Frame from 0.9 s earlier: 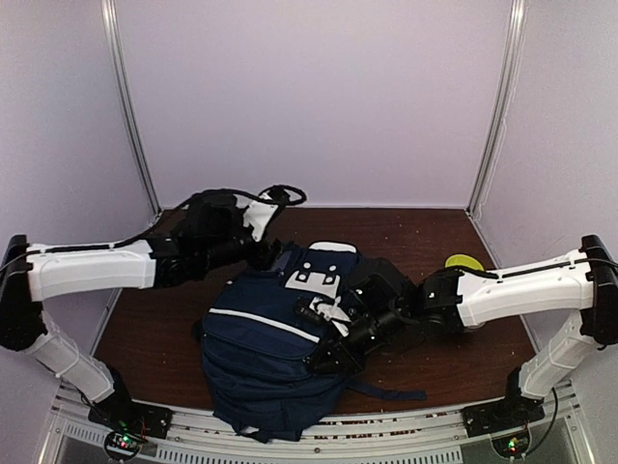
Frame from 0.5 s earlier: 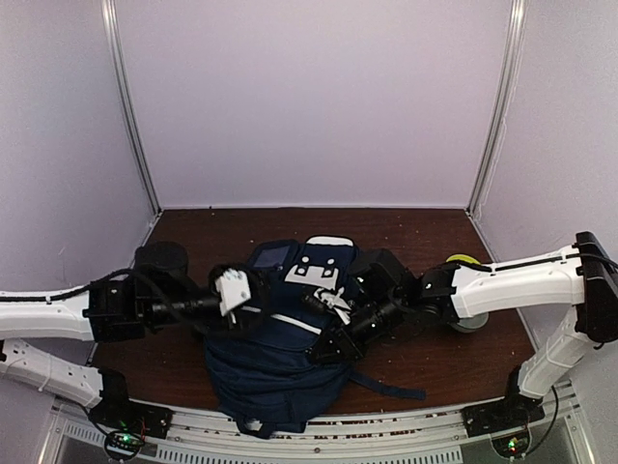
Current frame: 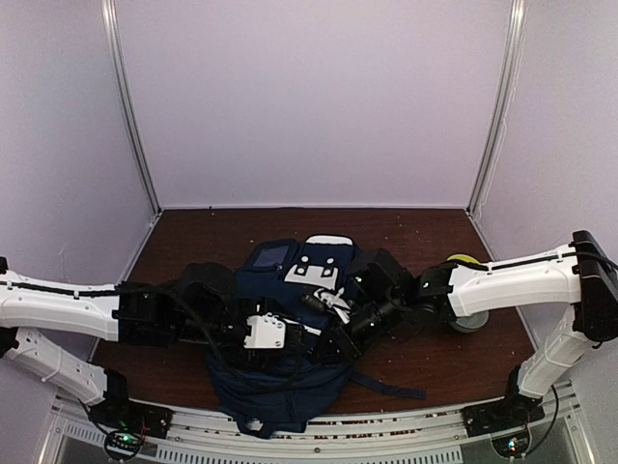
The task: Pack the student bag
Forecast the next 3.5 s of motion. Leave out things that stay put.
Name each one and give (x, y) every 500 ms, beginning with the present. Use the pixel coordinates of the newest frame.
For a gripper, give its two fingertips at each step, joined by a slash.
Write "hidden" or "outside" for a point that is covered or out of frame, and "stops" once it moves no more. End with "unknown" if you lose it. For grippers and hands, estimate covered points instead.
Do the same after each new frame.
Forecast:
navy blue backpack: (284, 334) (287, 331) (294, 316) (294, 316) (294, 316) (297, 314) stops
left gripper: (297, 343)/(295, 358) (295, 355)/(294, 362) (308, 348)/(306, 355) (305, 340)/(303, 348) (313, 333)/(312, 340) (313, 322)/(313, 330) (288, 293)/(288, 307) (230, 247)/(226, 270)
right gripper: (311, 354)/(315, 360) (311, 349)/(315, 355) (315, 337)/(318, 343) (316, 335)/(320, 340) (328, 322)/(330, 328) (344, 289)/(347, 295) (382, 265)/(384, 274) (439, 242)/(439, 259)

